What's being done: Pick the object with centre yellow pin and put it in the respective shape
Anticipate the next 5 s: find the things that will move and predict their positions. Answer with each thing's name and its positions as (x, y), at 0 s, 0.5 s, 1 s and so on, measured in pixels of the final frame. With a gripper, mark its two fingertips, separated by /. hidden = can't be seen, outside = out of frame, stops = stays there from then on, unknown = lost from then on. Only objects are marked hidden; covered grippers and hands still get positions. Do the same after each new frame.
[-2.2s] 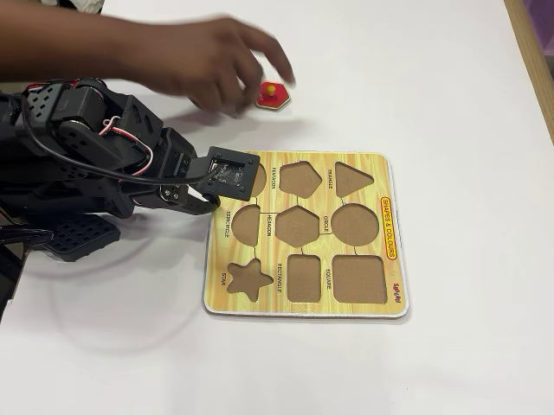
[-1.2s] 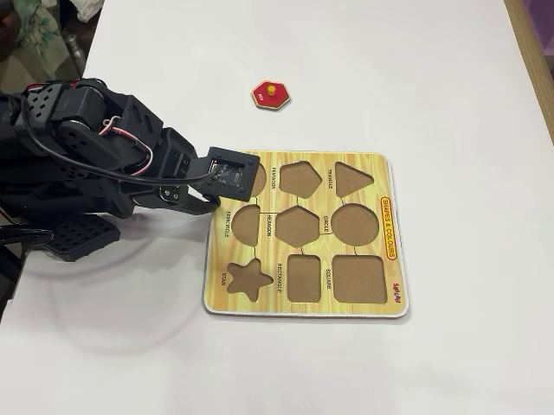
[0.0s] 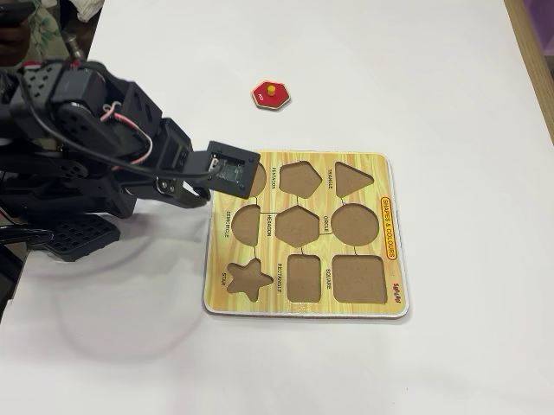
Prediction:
gripper: (204, 203)/(204, 203) (225, 173)/(225, 173) (249, 124)/(249, 124) (219, 95)/(219, 95) (211, 101)/(211, 101) (234, 84)/(234, 84) (259, 72)/(259, 72) (274, 67)/(274, 67) (269, 77)/(274, 82) (272, 68)/(277, 73) (284, 79)/(289, 84)

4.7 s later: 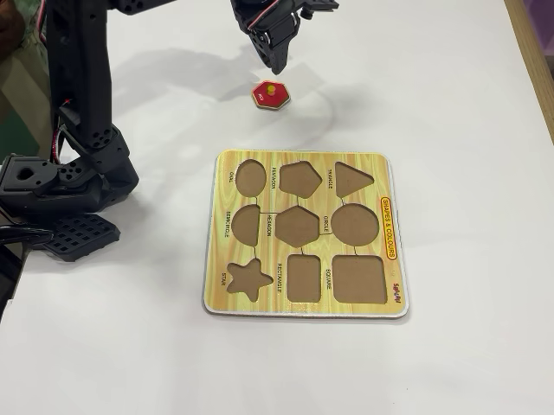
red hexagon piece with yellow pin: (271, 95) (271, 95) (271, 95) (271, 95) (271, 95) (271, 95) (269, 94) (268, 94) (278, 89) (303, 101) (325, 120)
gripper: (273, 70)/(278, 75) (285, 80)/(290, 85) (280, 75)/(285, 80) (280, 81)/(285, 86) (283, 78)/(288, 83) (278, 87)/(283, 92) (265, 93)/(271, 98) (265, 93)/(269, 96) (272, 91)/(275, 94) (306, 99)/(308, 102) (322, 120)/(323, 125)

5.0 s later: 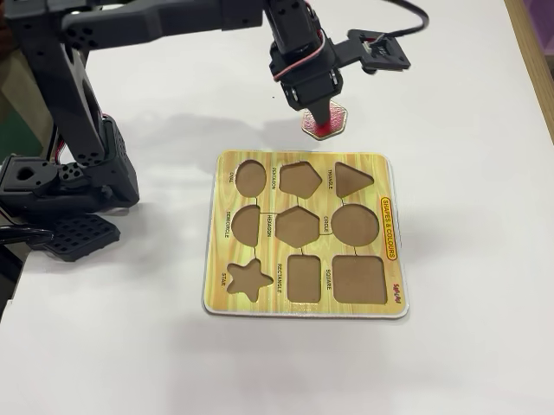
red hexagon piece with yellow pin: (325, 120) (321, 166) (309, 197) (324, 202) (320, 211) (310, 222) (309, 223) (297, 226) (297, 226) (298, 225) (299, 218)
gripper: (322, 120)/(323, 125) (319, 166)/(320, 172) (303, 196)/(304, 201) (322, 200)/(326, 205) (306, 203)/(310, 207) (305, 218)/(308, 222) (304, 218)/(308, 222) (292, 220)/(295, 225) (292, 220)/(295, 225) (293, 220)/(296, 225) (294, 212)/(297, 217)

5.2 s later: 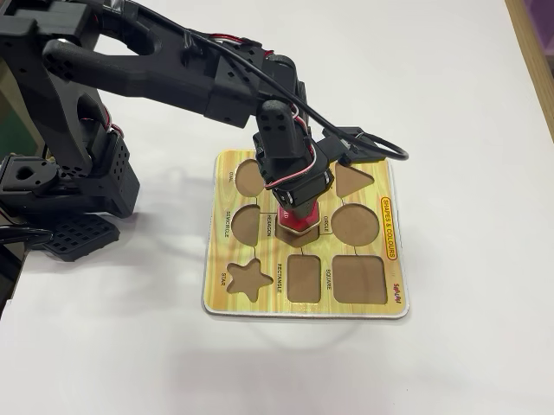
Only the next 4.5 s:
gripper: (294, 209)/(297, 213) (290, 217)/(293, 222) (296, 221)/(298, 226) (296, 215)/(299, 219) (296, 215)/(307, 234) (302, 192)/(306, 213) (274, 175)/(271, 198) (257, 169)/(252, 193) (242, 203)/(237, 224) (216, 210)/(211, 230)

